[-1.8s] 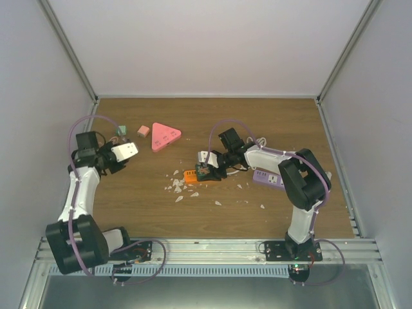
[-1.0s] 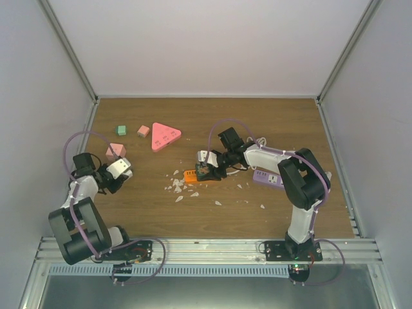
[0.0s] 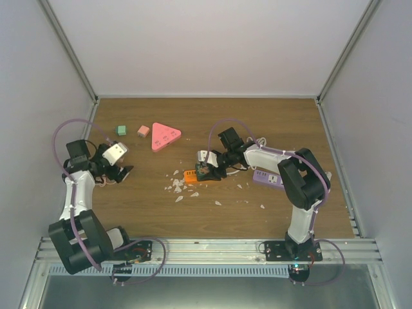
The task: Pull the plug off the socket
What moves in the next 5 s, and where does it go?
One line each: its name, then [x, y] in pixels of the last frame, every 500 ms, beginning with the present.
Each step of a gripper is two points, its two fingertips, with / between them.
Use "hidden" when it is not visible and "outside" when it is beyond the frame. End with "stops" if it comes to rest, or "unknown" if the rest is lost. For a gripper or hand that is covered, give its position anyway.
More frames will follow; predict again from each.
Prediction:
dark green cube plug: [203, 171] [203, 171] [203, 171] [203, 171] [200, 173] [198, 175] [195, 180] [188, 181] [188, 182] [186, 181] [184, 182]
orange power strip: [203, 174] [203, 174] [203, 174] [203, 175] [202, 177] [200, 179] [197, 183] [191, 185] [191, 185] stops
robot's left gripper: [116, 150]/[132, 167] [126, 133]/[143, 150] [175, 143]/[182, 164] [194, 164]/[197, 184] [199, 167]/[201, 185] [199, 168]/[200, 182] [193, 173]/[194, 187] [186, 176]/[188, 189] [186, 176]/[188, 189] [185, 176]/[187, 189] [182, 177]/[185, 191]
robot's right gripper: [202, 179]/[201, 166] [207, 182]/[206, 165] [217, 179]/[216, 163] [217, 182]/[217, 167] [217, 182]/[216, 171] [213, 183]/[212, 173] [207, 184]/[205, 170] [203, 190]/[201, 174] [201, 191]/[200, 180] [200, 191]/[199, 181] [198, 191]/[196, 181]

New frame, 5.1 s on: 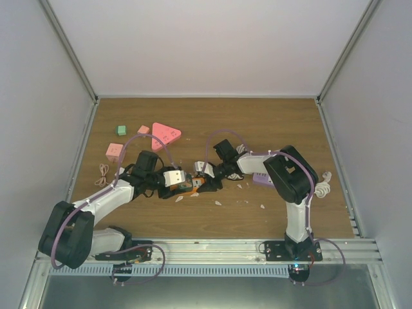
orange power strip: [187, 186] [187, 186] [186, 186] [187, 186] [187, 186] [187, 186] [187, 186] [198, 179] [222, 165] [243, 154] [258, 153]
robot's left gripper: [182, 177]/[185, 191] [184, 172]/[186, 186] [179, 168]/[182, 182] [177, 173]/[181, 187] stops
robot's right gripper: [198, 191]/[196, 181] [197, 191]/[196, 181] [198, 192]/[196, 179] [199, 189]/[198, 173] [218, 170]/[219, 152] [229, 172]/[228, 157] [232, 173]/[231, 163] [240, 160]/[240, 153] [265, 152]/[267, 146] [290, 153]/[293, 147] [306, 156]/[310, 150]

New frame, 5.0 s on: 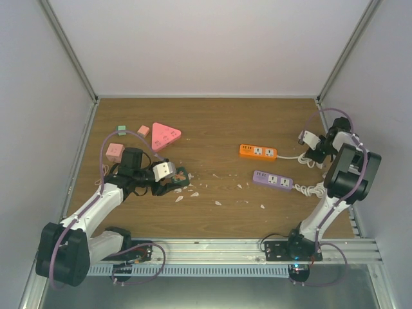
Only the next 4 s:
dark green cube plug: [180, 176] [180, 175] [169, 155] [158, 147] hidden [138, 161] [139, 164] [142, 158] [142, 158]
robot's left gripper: [176, 171]/[180, 185] [175, 170]/[179, 183] [165, 150]/[170, 163] [149, 137]/[153, 151] [141, 146]/[140, 160] [140, 150]/[135, 163] [141, 147]/[134, 166] [154, 133]/[156, 156] [142, 116]/[158, 134]
robot's right gripper: [306, 156]/[310, 150] [306, 147]/[315, 132] [281, 137]/[292, 117] [257, 142]/[268, 125] [246, 147]/[257, 132] [246, 148]/[257, 133] [246, 149]/[257, 133] [247, 148]/[257, 133] [255, 139]/[269, 122]

